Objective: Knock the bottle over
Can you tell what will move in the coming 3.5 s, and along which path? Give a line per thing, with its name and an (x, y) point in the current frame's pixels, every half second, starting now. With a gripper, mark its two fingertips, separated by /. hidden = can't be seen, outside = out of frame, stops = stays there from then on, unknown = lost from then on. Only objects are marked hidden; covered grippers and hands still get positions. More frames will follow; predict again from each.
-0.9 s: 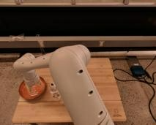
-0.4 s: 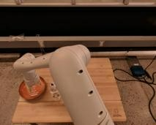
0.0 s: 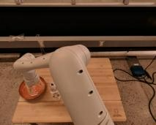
small white bottle: (55, 92) (55, 92) (55, 92) (55, 92) (55, 92) (55, 92) (60, 91) (66, 91)
robot's right gripper: (30, 96)/(42, 87) (30, 96)/(42, 87) (30, 96)/(42, 87) (29, 95)/(42, 87) (26, 97)/(40, 87) (32, 101)/(46, 91) (41, 101)/(55, 92) (47, 101)/(61, 93)

